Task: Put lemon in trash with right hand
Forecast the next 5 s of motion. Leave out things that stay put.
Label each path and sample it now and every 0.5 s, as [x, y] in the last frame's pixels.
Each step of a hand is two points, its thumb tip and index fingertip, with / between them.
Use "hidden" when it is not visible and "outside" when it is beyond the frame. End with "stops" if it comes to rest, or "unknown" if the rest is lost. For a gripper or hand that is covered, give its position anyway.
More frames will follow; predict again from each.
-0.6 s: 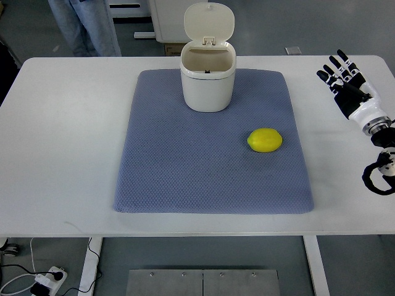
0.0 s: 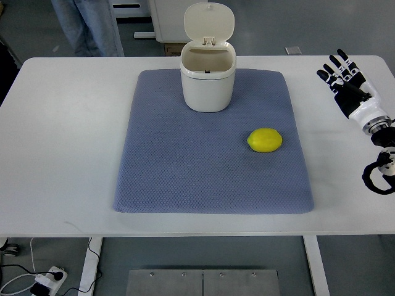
black and white robot hand: [318, 72]/[339, 51] [323, 71]/[342, 48] [327, 69]/[346, 45] [317, 83]/[333, 53] [299, 107]/[310, 69] [284, 127]/[289, 83] [278, 137]/[281, 91] [271, 146]/[272, 99] [266, 153]/[264, 108] [261, 152]/[258, 116] [260, 148]/[255, 125]

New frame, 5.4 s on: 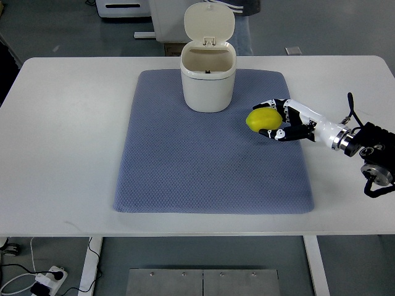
yellow lemon: [264, 120] [272, 76] [254, 63] [235, 50] [221, 40] [224, 41] [213, 53] [197, 70] hidden hidden hidden
black and white robot hand: [260, 131]/[254, 108] [268, 89]/[261, 63] [249, 77]/[243, 51] [230, 64]/[224, 38] [215, 54]/[209, 28] [217, 55]/[213, 30] [218, 61]/[215, 23] [216, 75]/[212, 19] [233, 76]/[232, 24] [274, 62]/[289, 18] [297, 81]/[318, 46]

